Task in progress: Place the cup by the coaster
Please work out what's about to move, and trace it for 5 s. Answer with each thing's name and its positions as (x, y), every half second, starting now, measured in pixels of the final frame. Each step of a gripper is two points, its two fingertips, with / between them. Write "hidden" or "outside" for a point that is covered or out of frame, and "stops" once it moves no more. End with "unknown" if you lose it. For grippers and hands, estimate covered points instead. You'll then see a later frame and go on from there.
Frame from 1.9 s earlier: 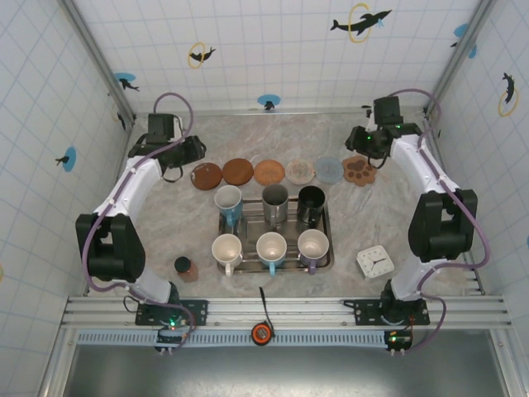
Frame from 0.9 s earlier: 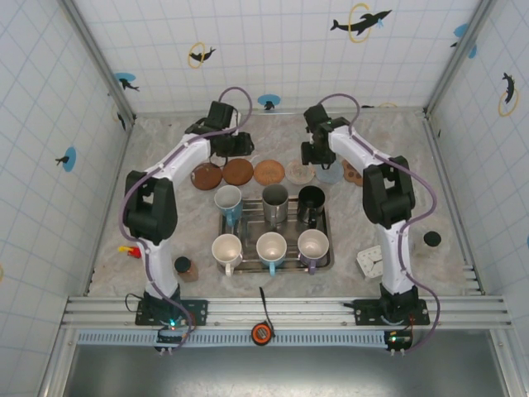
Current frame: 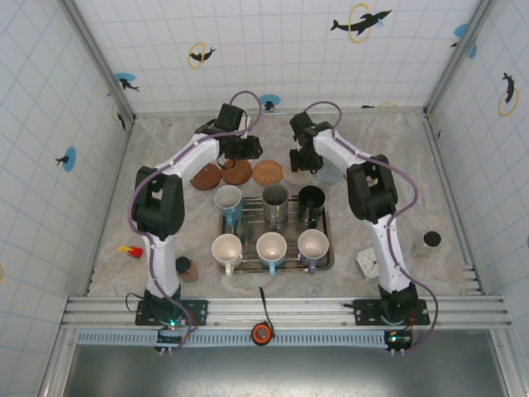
robot's left gripper: (248, 153)/(262, 153) (248, 153)/(262, 153) (247, 154)/(261, 153) (244, 142)/(259, 141) (226, 124)/(243, 123) (209, 142)/(226, 140) (203, 157)/(221, 156) stops
robot's right gripper: (294, 170)/(308, 168) (297, 170)/(311, 168) (296, 170)/(310, 169) (297, 156)/(312, 154) (310, 136)/(327, 135) (321, 170)/(339, 169) (319, 202)/(336, 202) (306, 209)/(323, 209) (304, 218)/(317, 218) (308, 219)/(315, 218) (310, 218)/(314, 218)

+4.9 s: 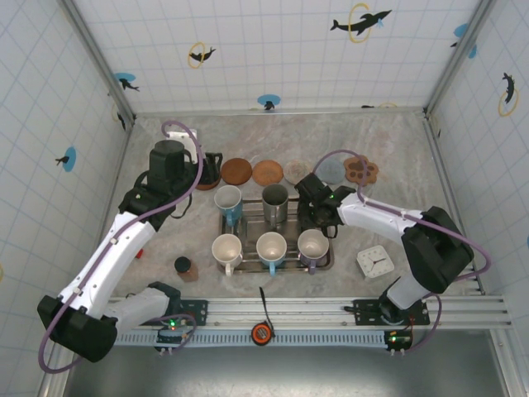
black mug: (311, 205) (311, 205) (311, 203) (313, 198) (318, 188) (332, 171) (348, 161) (357, 159) (360, 159) stops
robot's right gripper: (309, 218)/(314, 218) (311, 217)/(316, 217) (312, 215)/(316, 215) (310, 208)/(315, 208) (316, 198)/(321, 198) (330, 182)/(335, 183) (344, 173)/(349, 174) (353, 175)/(357, 175) (356, 172)/(360, 172) stops

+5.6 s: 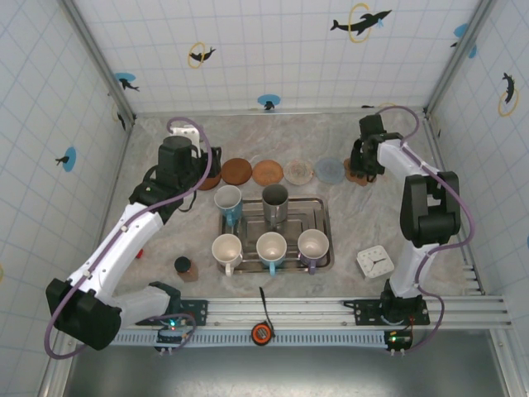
robot's left gripper: (202, 151)/(220, 150) (203, 151)/(221, 150) (203, 152)/(221, 151) (203, 152)/(221, 151) (202, 151)/(220, 150) (202, 151)/(220, 150) (200, 150)/(218, 149) (197, 150)/(215, 149) (201, 167)/(218, 165) (206, 194)/(223, 192) (211, 208)/(229, 207)
robot's right gripper: (359, 169)/(363, 169) (361, 169)/(365, 169) (361, 169)/(365, 170) (361, 169)/(365, 169) (360, 171)/(364, 172) (360, 172)/(364, 172) (357, 169)/(368, 171) (362, 159)/(378, 163) (346, 157)/(360, 164) (348, 179)/(361, 186) (347, 179)/(361, 186)

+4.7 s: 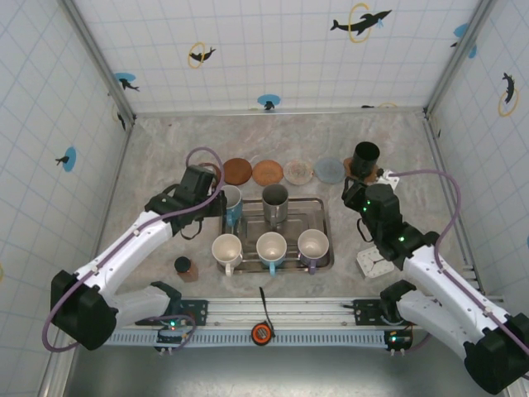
blue patterned mug: (229, 204) (229, 204) (229, 204) (229, 204) (229, 204) (230, 203) (229, 187) (224, 168) (212, 157) (206, 157) (203, 161)
robot's left gripper: (208, 202)/(225, 201) (213, 213)/(231, 213) (219, 217)/(233, 217) (223, 218)/(233, 217) (228, 219)/(232, 219) (227, 218)/(231, 218) (225, 201)/(229, 201) (225, 180)/(229, 180) (208, 170)/(212, 169) (203, 166)/(207, 166) (200, 174)/(204, 174)

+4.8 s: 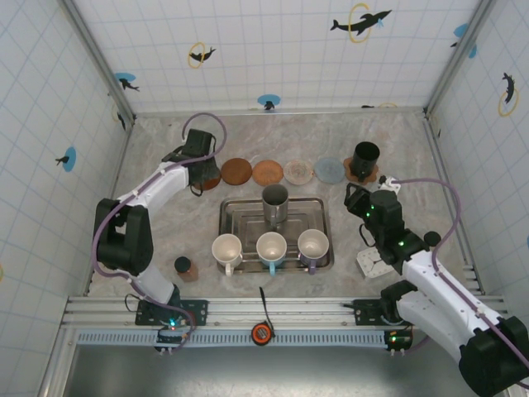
robot's left gripper: (202, 171)/(205, 170) (201, 177)/(205, 176) (201, 177)/(204, 176) (201, 177)/(204, 176) (201, 176)/(204, 176) (201, 177)/(204, 176) (198, 178)/(206, 177) (194, 176)/(207, 173) (190, 166)/(204, 162) (216, 164)/(231, 163) (230, 169)/(246, 169)
robot's right gripper: (349, 185)/(363, 192) (349, 184)/(363, 191) (350, 183)/(363, 191) (350, 184)/(363, 191) (350, 184)/(363, 191) (350, 184)/(364, 191) (350, 184)/(364, 191) (350, 184)/(363, 191) (348, 185)/(361, 192) (335, 183)/(350, 189) (310, 186)/(329, 189)

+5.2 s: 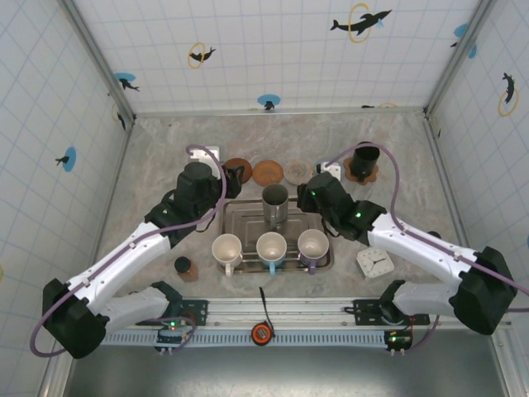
robot's left gripper: (226, 167)/(242, 168) (217, 167)/(233, 167) stops
robot's right gripper: (299, 188)/(319, 190) (275, 202)/(294, 201) (265, 211)/(284, 208) (262, 213)/(280, 210) (265, 215)/(282, 212) (270, 214)/(283, 212) (275, 214)/(281, 213) (277, 214)/(280, 214) (277, 215)/(280, 214) (278, 213)/(281, 212) (283, 206)/(287, 205)

